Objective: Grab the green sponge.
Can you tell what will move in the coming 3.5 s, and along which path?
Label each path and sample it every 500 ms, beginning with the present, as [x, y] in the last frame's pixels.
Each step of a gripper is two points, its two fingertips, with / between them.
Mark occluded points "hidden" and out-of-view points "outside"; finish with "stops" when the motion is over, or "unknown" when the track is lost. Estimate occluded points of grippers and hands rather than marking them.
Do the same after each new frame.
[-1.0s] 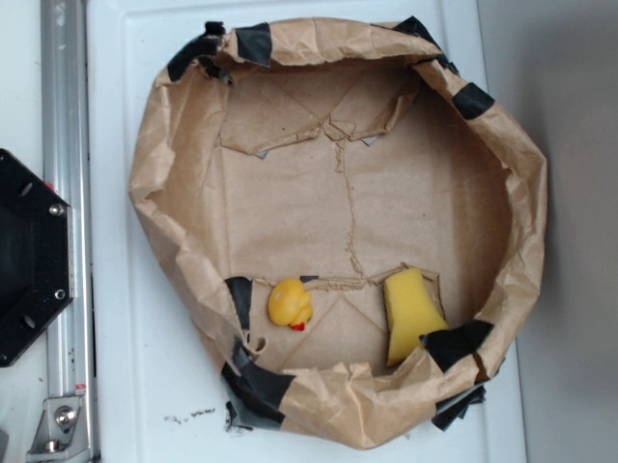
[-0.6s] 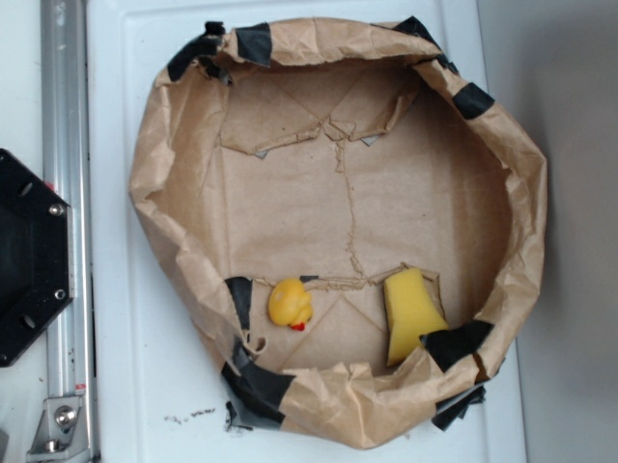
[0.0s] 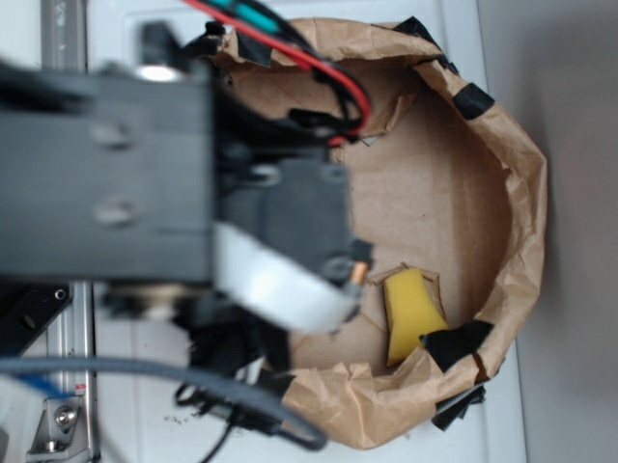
yellow-green sponge: [414, 316] [414, 316] [414, 316] [414, 316] [414, 316] [427, 315] [454, 291] [423, 230]
black robot gripper: [188, 285]/[299, 289] [266, 247]/[375, 254] [282, 258]/[388, 263] [325, 286]/[420, 288] [367, 313]/[452, 313] [396, 316]/[447, 311] [424, 292]/[463, 285] [399, 235]/[442, 235]

